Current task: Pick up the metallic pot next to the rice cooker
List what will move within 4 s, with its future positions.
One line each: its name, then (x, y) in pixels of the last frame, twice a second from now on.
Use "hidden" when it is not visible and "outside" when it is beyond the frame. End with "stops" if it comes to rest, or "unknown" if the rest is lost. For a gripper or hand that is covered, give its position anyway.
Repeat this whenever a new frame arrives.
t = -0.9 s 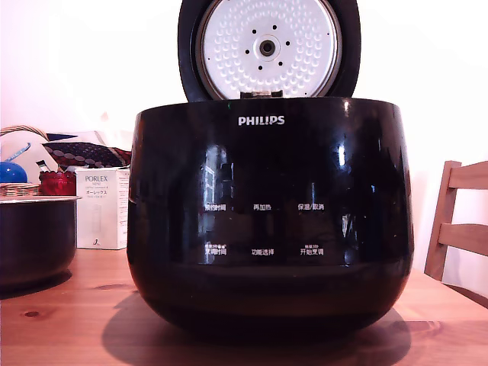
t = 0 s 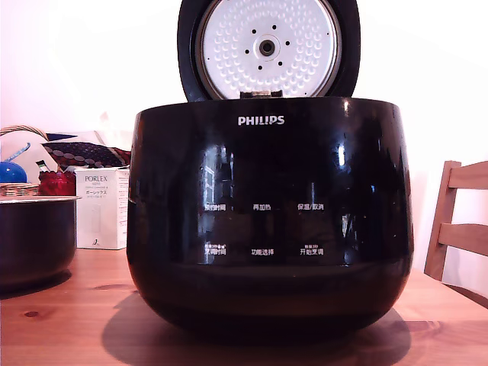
dark metallic pot: (21, 242) (21, 242) (21, 242) (21, 242) (21, 242) (11, 235) (12, 188) (19, 118) (23, 76)

